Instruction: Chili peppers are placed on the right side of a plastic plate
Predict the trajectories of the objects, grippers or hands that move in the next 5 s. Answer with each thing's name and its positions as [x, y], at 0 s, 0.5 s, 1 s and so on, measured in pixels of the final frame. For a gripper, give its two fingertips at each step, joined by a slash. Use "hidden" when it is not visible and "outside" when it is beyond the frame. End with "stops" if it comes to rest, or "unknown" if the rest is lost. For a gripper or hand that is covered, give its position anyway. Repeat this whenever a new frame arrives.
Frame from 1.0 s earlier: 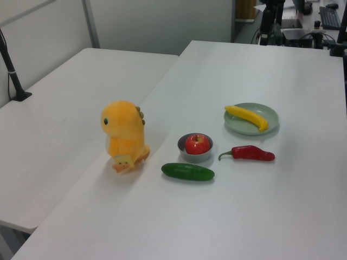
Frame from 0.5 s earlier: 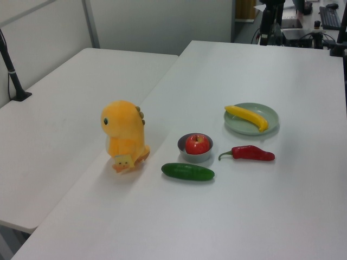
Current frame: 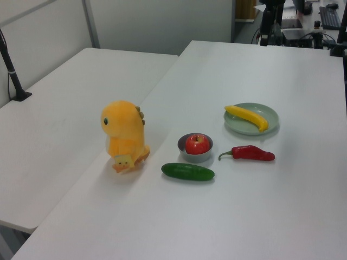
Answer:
red chili pepper: [250, 153] [250, 153] [250, 153] [250, 153] [250, 153] [250, 153] [249, 150] [249, 148] [248, 128] [251, 94] [253, 63]
gripper: [267, 36]/[263, 46] [269, 44]/[266, 54] [272, 74]/[272, 85] [270, 102]/[269, 116] [257, 127]/[254, 141] [255, 142]/[252, 157] [254, 149]/[253, 155] [254, 148]/[253, 154] [252, 129]/[251, 135] [256, 91]/[254, 95] [256, 60]/[255, 63]

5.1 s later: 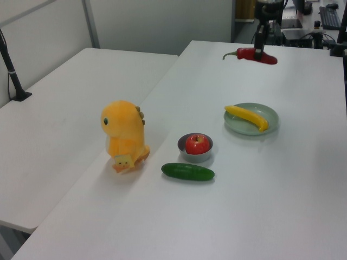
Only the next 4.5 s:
red chili pepper: [254, 56] [260, 60] [258, 82] [259, 93] [258, 96] stops
gripper: [259, 56]/[258, 59] [263, 61]/[263, 64] [261, 82]/[261, 86] [263, 93]/[262, 97] [261, 87]/[260, 96] [254, 57]/[250, 66] [262, 24]/[254, 29] [270, 18]/[256, 22] [266, 29]/[252, 35] [260, 36]/[255, 44]

